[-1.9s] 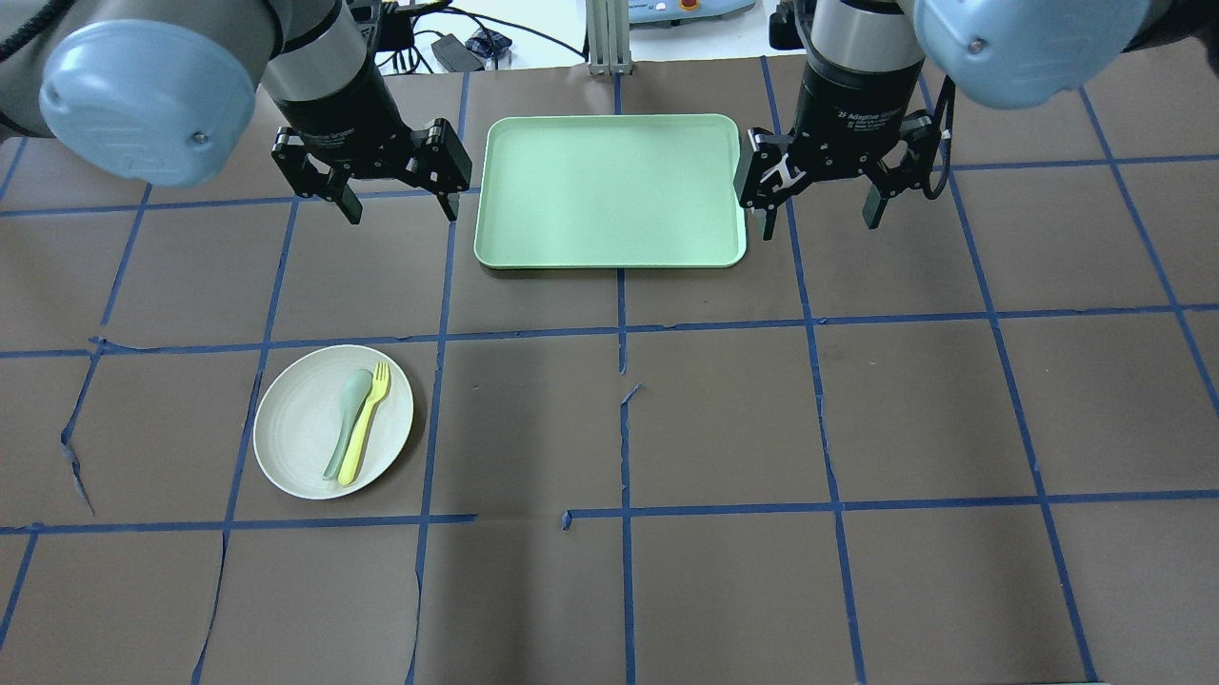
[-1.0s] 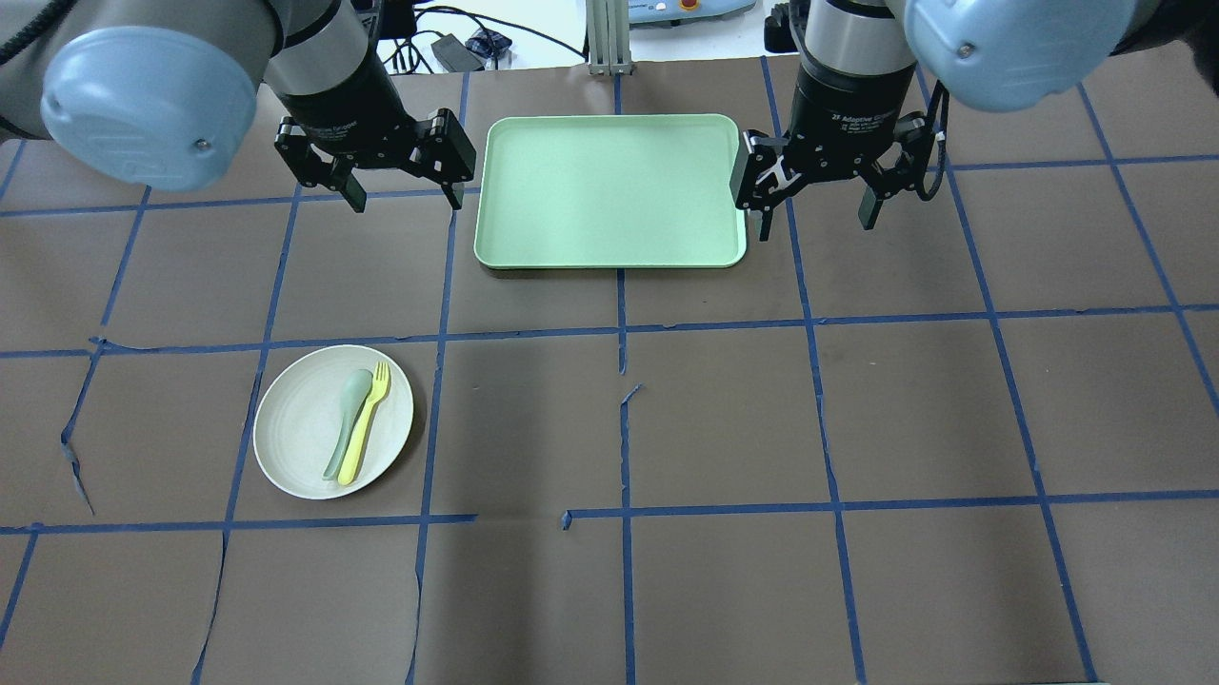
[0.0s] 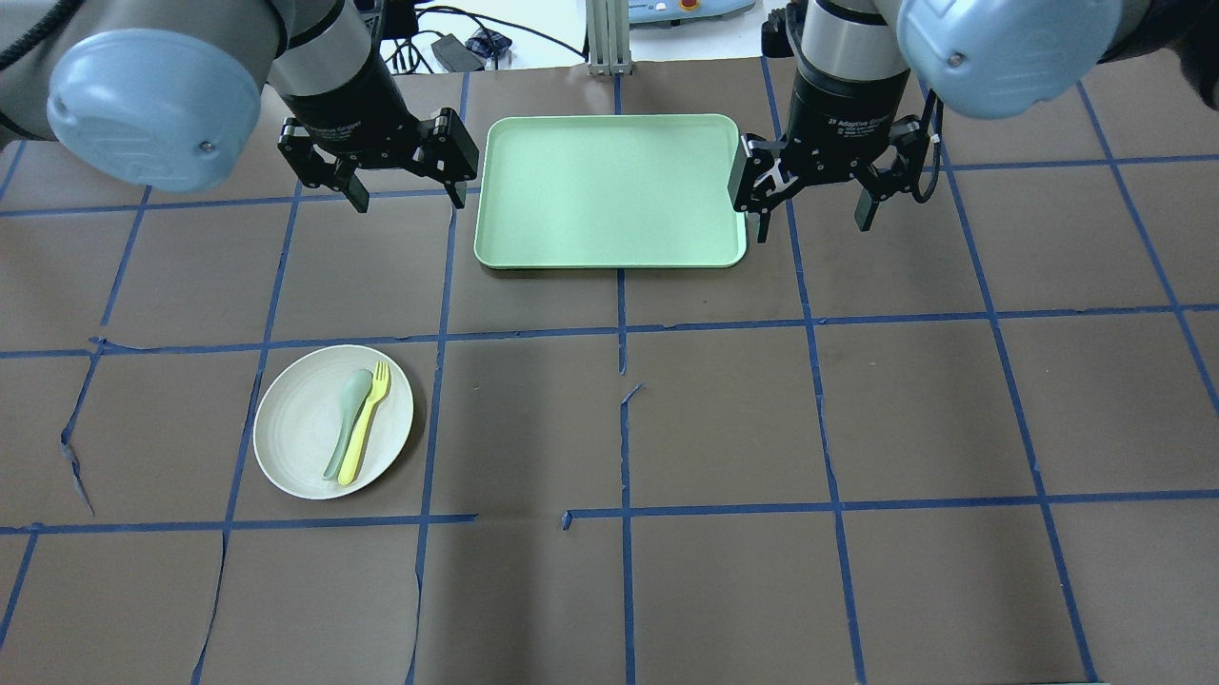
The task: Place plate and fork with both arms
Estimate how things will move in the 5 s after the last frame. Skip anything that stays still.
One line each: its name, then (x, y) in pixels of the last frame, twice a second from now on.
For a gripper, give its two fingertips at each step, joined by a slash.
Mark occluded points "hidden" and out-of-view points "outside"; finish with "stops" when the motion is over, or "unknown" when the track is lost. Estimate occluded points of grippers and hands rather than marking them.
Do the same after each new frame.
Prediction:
robot's left gripper: (370, 207)/(459, 202) (371, 207)/(459, 202) (380, 210)/(467, 204) (382, 217)/(468, 212) (385, 202)/(469, 196) (358, 228)/(444, 221) (240, 259)/(323, 241) (168, 343)/(248, 327) (193, 413)/(265, 399) (211, 444)/(277, 433) (226, 452)/(280, 442)
robot's right gripper: (764, 235)/(857, 225) (763, 236)/(856, 226) (758, 239)/(852, 228) (756, 247)/(849, 236) (754, 256)/(846, 245) (749, 258)/(839, 247) (747, 261)/(836, 250) (745, 266)/(832, 255) (745, 277)/(831, 267) stops

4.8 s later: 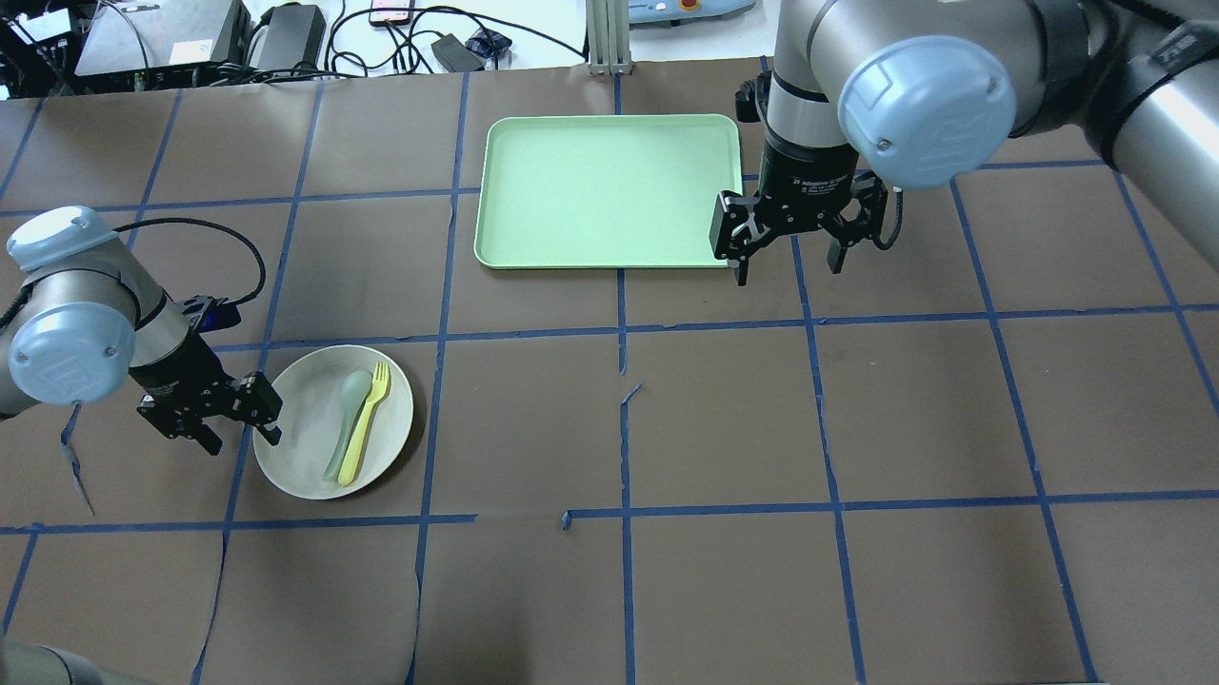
white round plate: (333, 421) (329, 422) (326, 421) (324, 378) (322, 335) (385, 237) (503, 157) (545, 164) (585, 173) (607, 187) (609, 192)
yellow plastic fork: (364, 424) (359, 426) (354, 424) (354, 383) (354, 341) (417, 241) (530, 161) (570, 167) (608, 175) (629, 190) (630, 196)
pale green spoon: (349, 421) (344, 422) (339, 419) (338, 378) (337, 337) (398, 239) (511, 161) (551, 168) (591, 177) (612, 191) (613, 196)
robot's left gripper: (220, 449)/(277, 439) (251, 454)/(269, 451) (251, 436)/(257, 435) (238, 394)/(241, 393) (243, 363)/(245, 362) (314, 268)/(317, 266) (436, 195)/(439, 193) (520, 183)/(522, 181) (536, 202)/(538, 200) (549, 219)/(551, 218) (510, 205)/(550, 180)

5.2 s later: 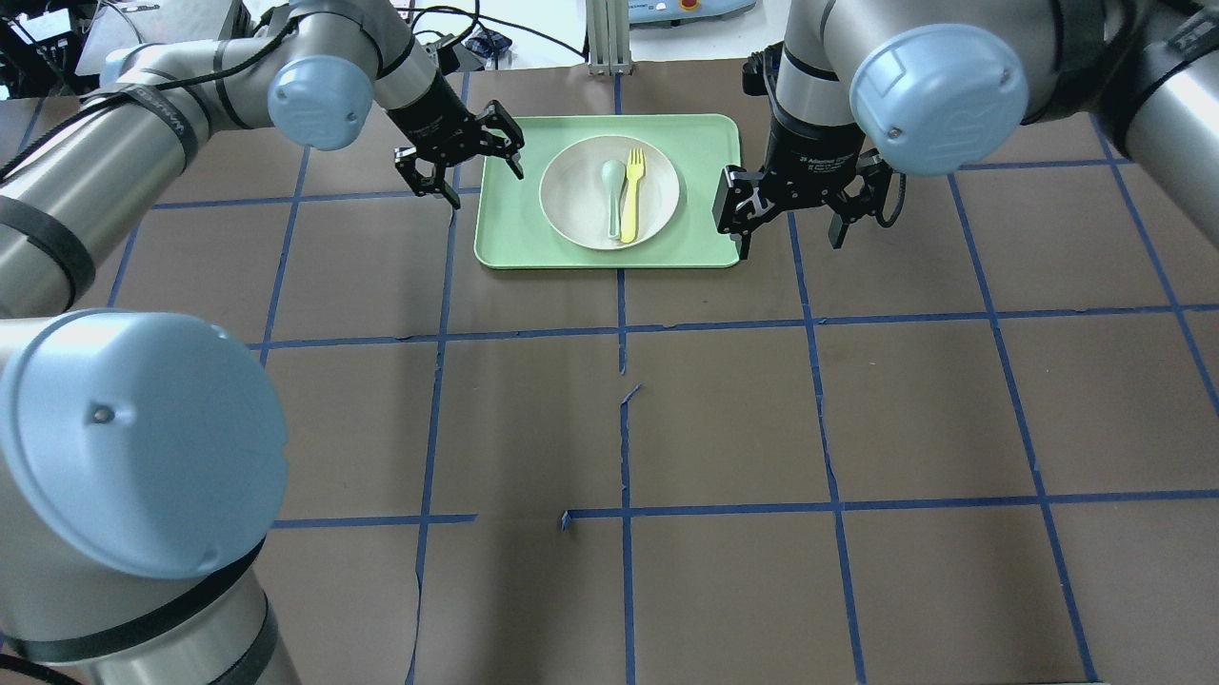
robot's left gripper: (459, 205)/(514, 179) (304, 237)/(376, 224) (264, 270)/(339, 262) (260, 278)/(336, 273) (267, 288)/(342, 284) stops
robot's right gripper: (746, 251)/(830, 242) (699, 197)/(773, 197) (653, 171)/(703, 175) (644, 160)/(680, 163) (630, 171)/(661, 174) (623, 186)/(651, 189) (619, 195)/(647, 198) (622, 198)/(650, 200) (625, 201)/(653, 203) (630, 206)/(647, 207) (635, 201)/(641, 202)

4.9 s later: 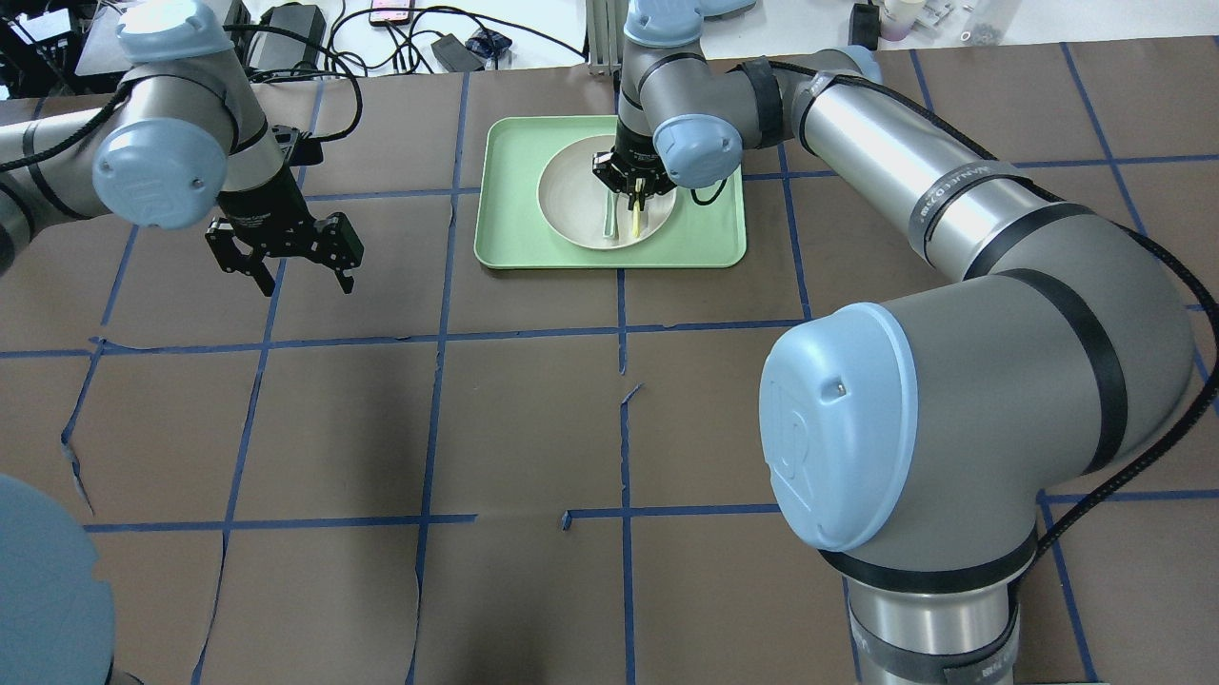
yellow plastic fork: (638, 192) (638, 166) (674, 159) (704, 162) (706, 177) (701, 183) (693, 188) stops
robot's left gripper: (275, 292)/(347, 288) (272, 294)/(345, 291) (269, 293)/(342, 290) (274, 300)/(347, 297) (279, 304)/(350, 301) (280, 306)/(351, 302) (281, 304)/(352, 300) (276, 292)/(349, 289) (251, 271)/(332, 261) (212, 248)/(303, 236) (264, 232)/(351, 222)
robot's right gripper: (636, 203)/(642, 204) (634, 179)/(640, 179) (695, 150)/(700, 151) (697, 175)/(702, 177) (703, 190)/(708, 191) (699, 188)/(706, 189) (689, 184)/(727, 191) (716, 175)/(779, 180) (769, 176)/(845, 173) (797, 199)/(887, 191) (818, 218)/(914, 208)

